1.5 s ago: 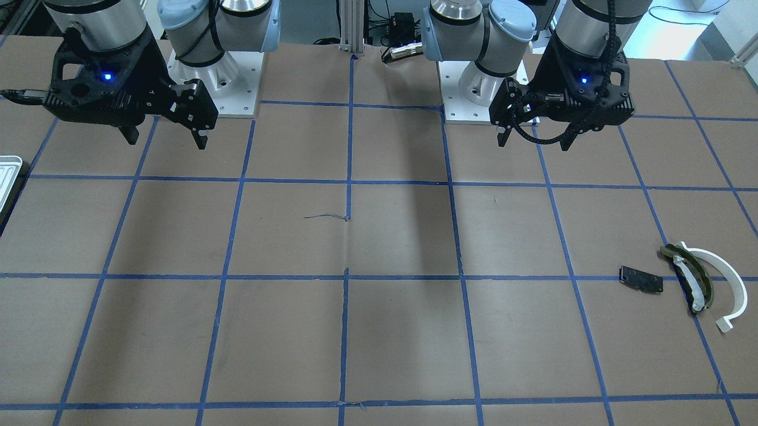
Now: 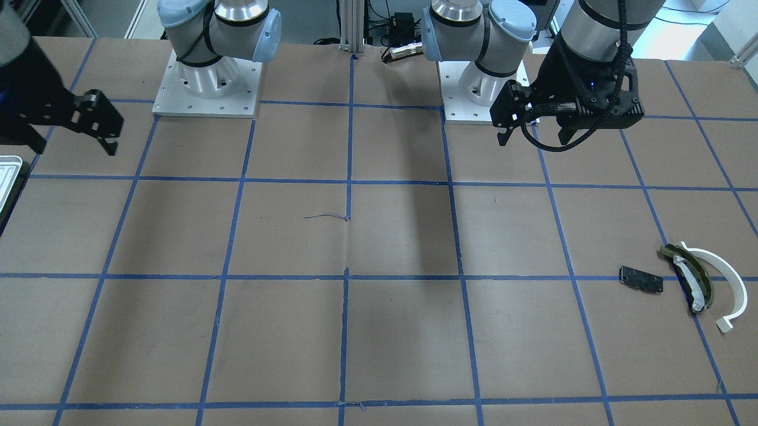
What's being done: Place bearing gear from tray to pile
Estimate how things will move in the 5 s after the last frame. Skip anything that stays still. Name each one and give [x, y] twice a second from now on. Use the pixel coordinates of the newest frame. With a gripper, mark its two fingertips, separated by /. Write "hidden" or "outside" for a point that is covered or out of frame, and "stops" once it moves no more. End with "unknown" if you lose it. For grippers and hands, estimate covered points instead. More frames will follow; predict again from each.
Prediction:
robot's right gripper: [109, 150]/[42, 148] outside outside outside outside outside outside outside outside [41, 198]/[27, 197] [195, 218]/[182, 217]

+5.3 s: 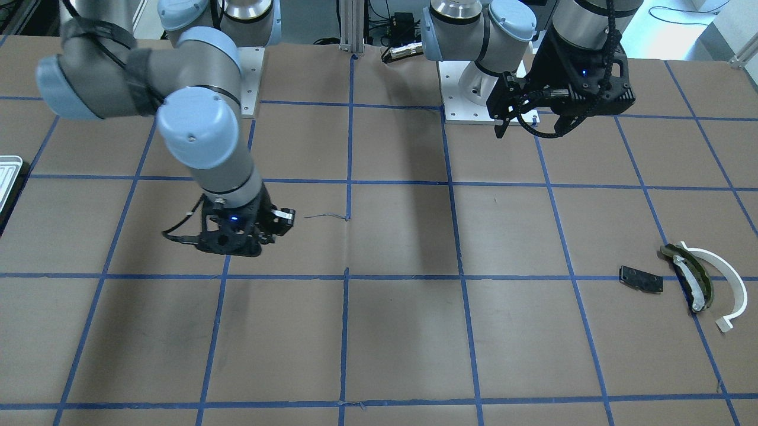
robot's left gripper: [555, 135]/[500, 136] [552, 136]/[498, 138] [553, 135]/[498, 137] [542, 156]/[489, 157] [445, 206]/[397, 209] [386, 235]/[342, 240] [379, 258]/[337, 264] [373, 264]/[332, 271] [371, 261]/[332, 267] [361, 264]/[341, 268] [357, 264]/[344, 266]
robot's right gripper: [269, 236]/[257, 235] [339, 254]/[328, 253] [358, 256]/[340, 255] [327, 254]/[281, 251] [186, 236]/[132, 235] [31, 204]/outside outside outside outside outside outside

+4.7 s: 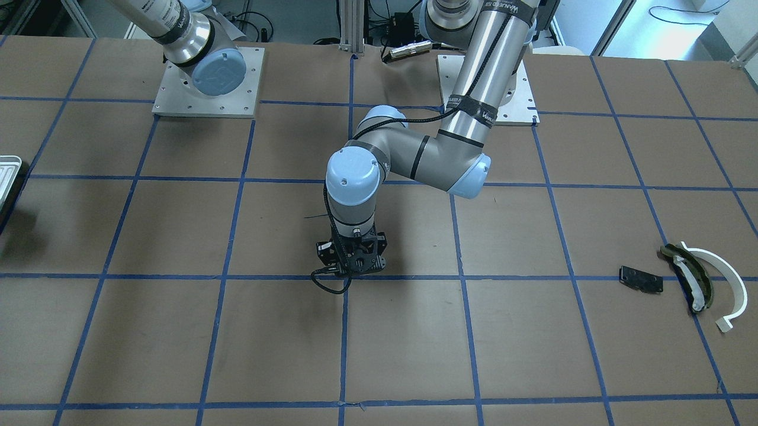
robot's left gripper: [360, 264]/[343, 267] [359, 261]/[345, 263] [429, 244]/[414, 245] [572, 246]/[557, 246] [615, 250]/[602, 249] [613, 249]/[596, 247] [647, 249]/[607, 247] [596, 254]/[552, 256] [508, 246]/[463, 251] [398, 235]/[355, 237] [366, 238]/[327, 237]
robot's right gripper: outside outside [4, 184]/outside [137, 186]/[123, 184] [264, 202]/[252, 200] [327, 226]/[316, 225] [346, 237]/[336, 236] [356, 240]/[328, 238] [307, 223]/[257, 218] [227, 162]/[166, 159] [217, 144]/[156, 144]

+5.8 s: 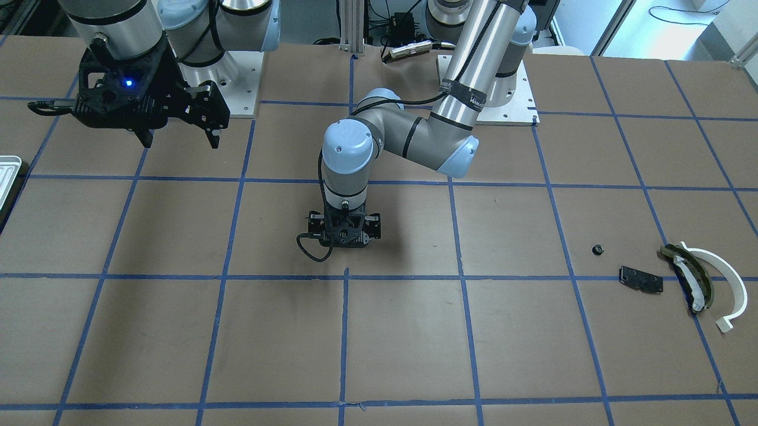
robot's left gripper: [359, 245]/[327, 244] [356, 246]/[333, 245] [354, 248]/[341, 247] [419, 251]/[405, 250] [570, 250]/[556, 251] [626, 238]/[614, 237] [615, 241]/[604, 240] [615, 250]/[603, 249] [620, 255]/[601, 252] [641, 250]/[610, 246] [608, 225]/[564, 224]
robot's right gripper: [214, 144]/[153, 143] [203, 144]/[141, 142] [195, 145]/[133, 142] [197, 148]/[135, 146] [199, 154]/[137, 151] stops

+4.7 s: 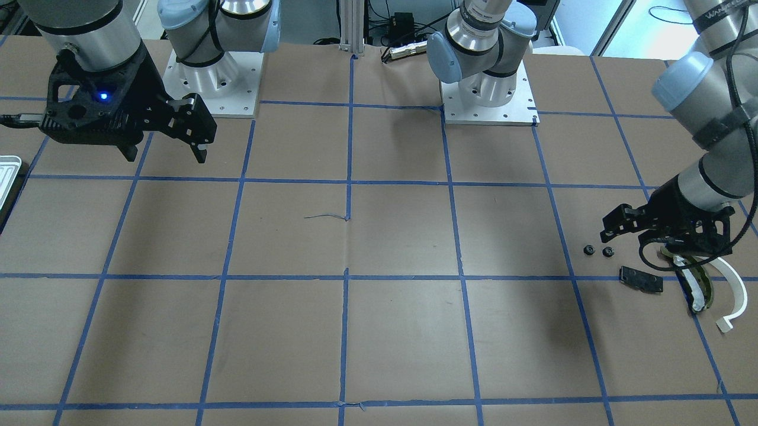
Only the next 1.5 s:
robot's left gripper: [636, 243]/[601, 240] [580, 200]/[529, 200] [532, 159]/[478, 162] [557, 149]/[502, 155]

